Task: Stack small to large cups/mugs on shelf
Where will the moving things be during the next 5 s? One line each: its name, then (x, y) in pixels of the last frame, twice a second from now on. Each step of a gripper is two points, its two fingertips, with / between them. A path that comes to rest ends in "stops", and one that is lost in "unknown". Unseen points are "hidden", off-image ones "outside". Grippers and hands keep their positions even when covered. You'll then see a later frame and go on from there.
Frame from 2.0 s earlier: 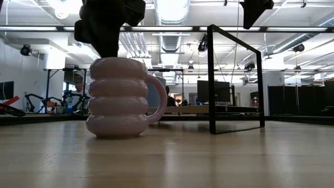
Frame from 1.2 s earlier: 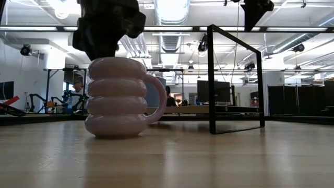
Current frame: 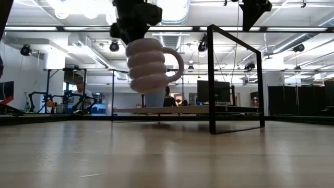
pink ribbed mug: (152, 66) (163, 76) (173, 86) (175, 85) (182, 85) (182, 86) (185, 85) (184, 86) (181, 87) stops
robot's left gripper: (138, 58)/(138, 58) (154, 65)/(154, 65) (159, 77)/(159, 77) (162, 76)/(163, 76) (170, 72)/(171, 72) (169, 74)/(170, 74) (173, 73)/(174, 73) (172, 74)/(175, 73) (166, 75)/(169, 74) (169, 57)/(172, 55) (167, 56)/(170, 54)
robot's right gripper: (244, 31)/(246, 32) (243, 31)/(244, 31) (240, 30)/(241, 31) (239, 30)/(241, 31) (239, 30)/(241, 31) (239, 30)/(241, 31) (239, 30)/(241, 31) (239, 30)/(241, 31) (255, 19)/(256, 22) outside outside

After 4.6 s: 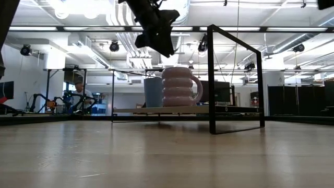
tall purple translucent cup: hidden hidden hidden hidden hidden (282, 8) (239, 4) (228, 4) (222, 23) (222, 34) (224, 43)
robot's left gripper: (168, 56)/(171, 54) (167, 56)/(170, 54) (167, 56)/(170, 54) (167, 56)/(170, 54) (167, 56)/(170, 54) (167, 56)/(170, 54) (169, 55)/(172, 53) (170, 51)/(173, 49) (159, 34)/(161, 32) (149, 42)/(152, 40) (144, 43)/(147, 42)
robot's right gripper: outside outside outside outside outside outside outside outside (231, 11)/(231, 11) (216, 16)/(216, 16) (221, 23)/(221, 23)

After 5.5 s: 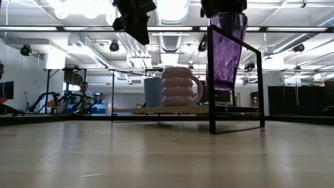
tall purple translucent cup: (225, 51) (224, 55) (219, 55) (212, 56) (211, 61) (209, 65) (208, 68) stops
robot's left gripper: (144, 43)/(147, 42) (144, 43)/(147, 42) (148, 41)/(151, 40) (149, 41)/(152, 40) (149, 41)/(152, 40) (149, 41)/(152, 40) (149, 41)/(152, 40) (149, 41)/(152, 40) (141, 1)/outside outside outside
robot's right gripper: (231, 37)/(231, 37) (230, 41)/(230, 41) (225, 41)/(225, 41) (220, 42)/(220, 42) (217, 52)/(217, 52) (216, 52)/(217, 53) (216, 48)/(216, 51) (216, 26)/(217, 29) outside outside outside

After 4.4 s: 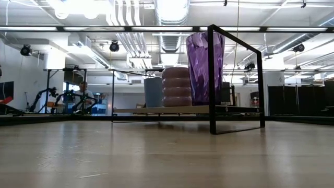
robot's left gripper: outside outside outside outside outside (79, 14)/(75, 8) (80, 30)/(76, 24) (81, 44)/(78, 39) (82, 48)/(79, 43) stops
robot's right gripper: outside outside outside outside/(269, 1) (273, 19)/(270, 24) (272, 22)/(270, 26) (275, 36)/(273, 40) (275, 36)/(273, 41) (275, 36)/(273, 41) stops

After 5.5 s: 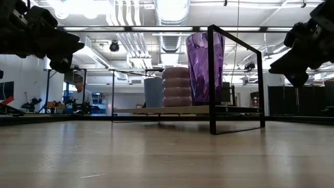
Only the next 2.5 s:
robot's right gripper: (270, 69)/(269, 73) (269, 57)/(268, 60) (269, 47)/(268, 51) (270, 57)/(269, 61) stops

